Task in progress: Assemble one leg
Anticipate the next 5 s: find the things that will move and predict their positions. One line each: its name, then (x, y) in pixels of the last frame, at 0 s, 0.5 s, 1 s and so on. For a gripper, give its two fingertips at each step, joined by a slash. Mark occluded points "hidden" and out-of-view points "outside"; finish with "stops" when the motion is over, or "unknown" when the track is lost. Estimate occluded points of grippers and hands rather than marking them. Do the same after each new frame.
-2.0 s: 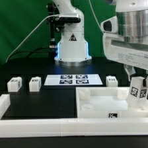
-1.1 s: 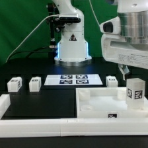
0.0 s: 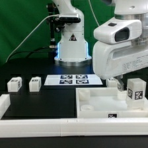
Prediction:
gripper: (125, 89)/(147, 82) (130, 87)/(141, 84) (130, 87)/(142, 84) (131, 85)/(144, 85) (134, 83)/(146, 86) (137, 81)/(147, 87) (130, 81)/outside (123, 87)/outside (120, 92)/(145, 86) (125, 91)/(139, 87) (126, 90)/(138, 88)

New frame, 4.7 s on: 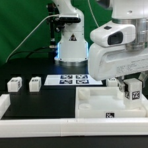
gripper: (126, 90)/(137, 88) (127, 90)/(140, 88) (129, 88)/(142, 89) (131, 86)/(141, 90) (131, 84)/(146, 93) (124, 87)/outside (123, 91)/outside (120, 95)/(143, 88) (125, 93)/(138, 90) (126, 93)/(137, 90) (127, 92)/(140, 91)

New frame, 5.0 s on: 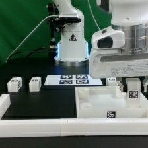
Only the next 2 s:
white square tabletop: (111, 102) (111, 100) (111, 98) (111, 102) (111, 102)
gripper: (127, 92)/(140, 91) (130, 90)/(141, 92) (135, 88)/(142, 93) (133, 86)/(146, 95) (125, 89)/outside

